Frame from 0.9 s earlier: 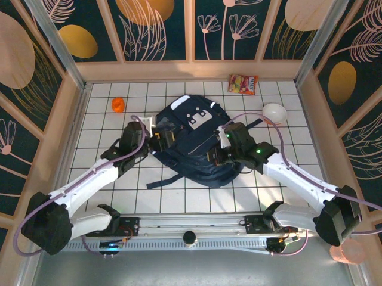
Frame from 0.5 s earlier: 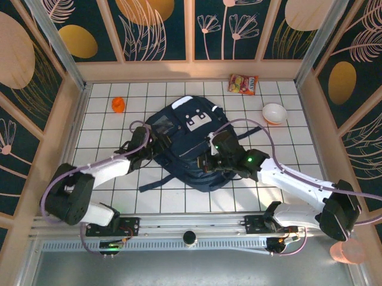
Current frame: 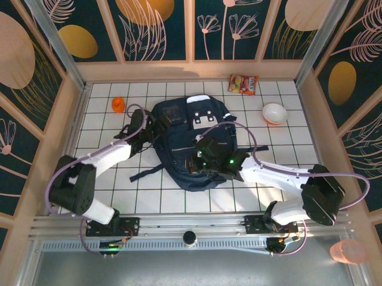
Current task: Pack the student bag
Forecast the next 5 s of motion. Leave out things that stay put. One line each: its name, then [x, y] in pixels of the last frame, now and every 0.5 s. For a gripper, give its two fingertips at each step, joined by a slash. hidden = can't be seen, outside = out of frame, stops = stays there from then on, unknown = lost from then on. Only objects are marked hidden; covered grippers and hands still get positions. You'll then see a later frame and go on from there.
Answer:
robot's left gripper: [161, 129]/[168, 122] [161, 146]/[166, 136] [171, 158]/[175, 148] [173, 155]/[173, 155] [162, 147]/[163, 145] [156, 121]/[169, 128] [189, 147]/[189, 159] [188, 147]/[188, 147] [188, 137]/[189, 152] [197, 141]/[198, 152] [195, 146]/[195, 146]
robot's right gripper: [187, 164]/[187, 164] [182, 162]/[182, 161] [181, 161]/[181, 161] [183, 162]/[183, 162] [200, 156]/[200, 156] [198, 155]/[198, 155] [197, 154]/[197, 154] [206, 151]/[206, 151] [210, 151]/[210, 151] stops

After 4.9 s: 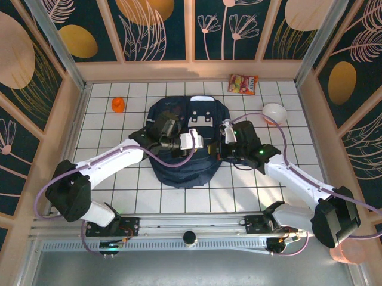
navy blue backpack: [188, 141] [189, 141] [190, 141] [190, 141] [190, 141] [189, 137] [190, 130] [190, 137] stops
robot's left gripper: [196, 146]/[196, 146] [196, 147]/[196, 147] [196, 148]/[196, 148] [203, 141]/[205, 154] [202, 147]/[202, 147] [197, 127]/[197, 127] [201, 118]/[201, 118] [167, 107]/[184, 121] [159, 141]/[171, 141] [144, 125]/[163, 123] [97, 139]/[119, 131]
robot's right gripper: [209, 149]/[209, 149] [218, 144]/[218, 144] [218, 142]/[218, 142] [217, 143]/[217, 143] [220, 142]/[220, 142] [231, 128]/[239, 130] [237, 124]/[246, 127] [233, 124]/[244, 129] [219, 144]/[224, 146] [224, 128]/[238, 134] [264, 126]/[284, 130]

